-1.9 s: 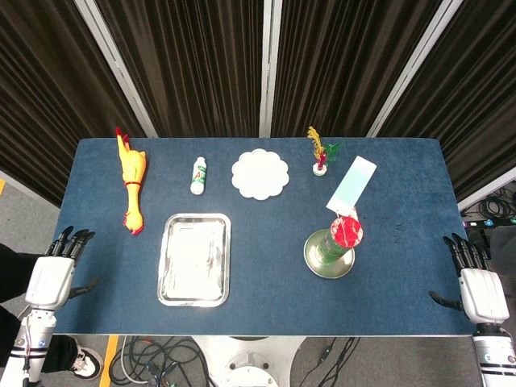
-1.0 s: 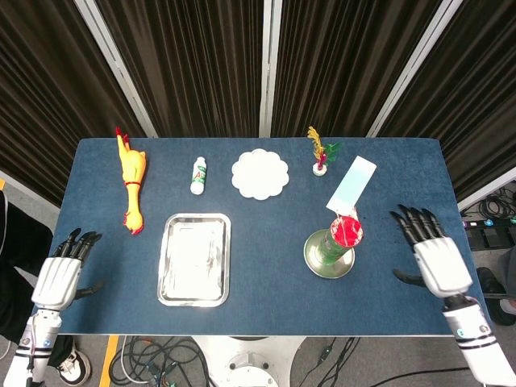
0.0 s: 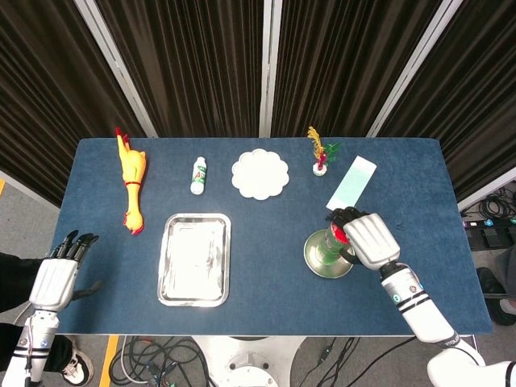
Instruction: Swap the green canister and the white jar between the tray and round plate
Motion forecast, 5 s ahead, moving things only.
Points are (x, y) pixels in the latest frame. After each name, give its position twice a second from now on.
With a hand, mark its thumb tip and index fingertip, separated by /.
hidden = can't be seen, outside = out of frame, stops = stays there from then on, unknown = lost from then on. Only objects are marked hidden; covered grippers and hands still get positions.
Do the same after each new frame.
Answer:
green canister with red lid: (336, 241) (321, 229) (264, 211) (253, 217) stops
left robot hand: (102, 281)/(98, 236) (101, 282)/(98, 237) (106, 285)/(104, 239) (104, 287)/(102, 240) (106, 286)/(106, 239) (135, 285)/(145, 235) (171, 277)/(186, 235) (191, 272)/(208, 238) (191, 269)/(205, 243) (196, 270)/(208, 244) (200, 270)/(211, 245)
right robot hand: (341, 252)/(327, 218) (327, 239)/(316, 209) (272, 219)/(256, 189) (257, 225)/(239, 197) (267, 227)/(235, 180) (337, 218)/(329, 158) (394, 233)/(410, 175) (430, 242)/(459, 185) stops

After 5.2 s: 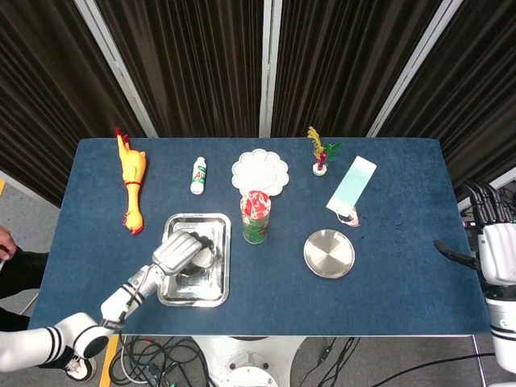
green canister with red lid: (256, 217) (256, 217) (256, 217) (256, 217) (256, 217) (256, 217) (256, 217) (256, 217) (255, 217) (255, 219) (243, 216)
small white jar: (202, 257) (235, 268) (265, 283) (274, 278) stops
left robot hand: (201, 269)/(211, 245) (230, 281)/(246, 258) (260, 293)/(279, 275) (265, 288)/(289, 268) (235, 272)/(259, 246) (164, 240)/(177, 207) (198, 222)/(219, 174) (239, 229)/(274, 186) (247, 230)/(280, 195) (247, 229)/(270, 202) (237, 226)/(256, 198)
right robot hand: (435, 240)/(464, 184) (451, 235)/(491, 179) (465, 236)/(508, 178) (467, 236)/(511, 179) (464, 235)/(507, 178) (460, 235)/(502, 177) (458, 235)/(499, 177) (460, 237)/(500, 179) (462, 239)/(502, 183) stops

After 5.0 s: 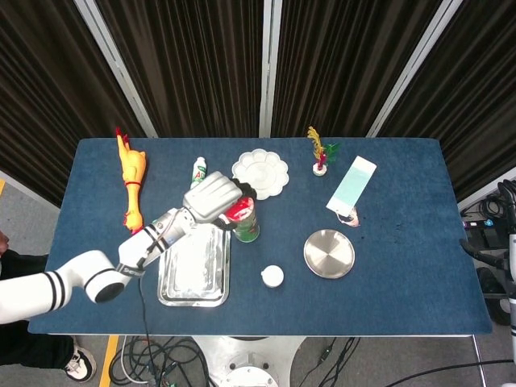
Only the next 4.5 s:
green canister with red lid: (243, 216) (207, 224) (201, 227) stops
small white jar: (272, 277) (272, 277) (272, 277) (272, 277) (272, 277) (272, 277) (272, 277) (272, 277) (277, 271) (327, 251)
left robot hand: (237, 226)/(256, 198) (199, 234)/(215, 206) (190, 236)/(214, 199) (162, 233)/(182, 190) (109, 254)/(113, 208) (87, 277)/(85, 230) (86, 279)/(82, 234) (85, 281)/(82, 238) (85, 283)/(82, 239) (89, 281)/(86, 238)
right robot hand: (460, 239)/(498, 183) (452, 239)/(488, 184) (451, 239)/(487, 184) (434, 241)/(461, 185) (367, 262)/(356, 208) (309, 285)/(276, 243) (283, 293)/(251, 257) (277, 289)/(257, 267) (282, 284)/(262, 260) (327, 264)/(314, 238)

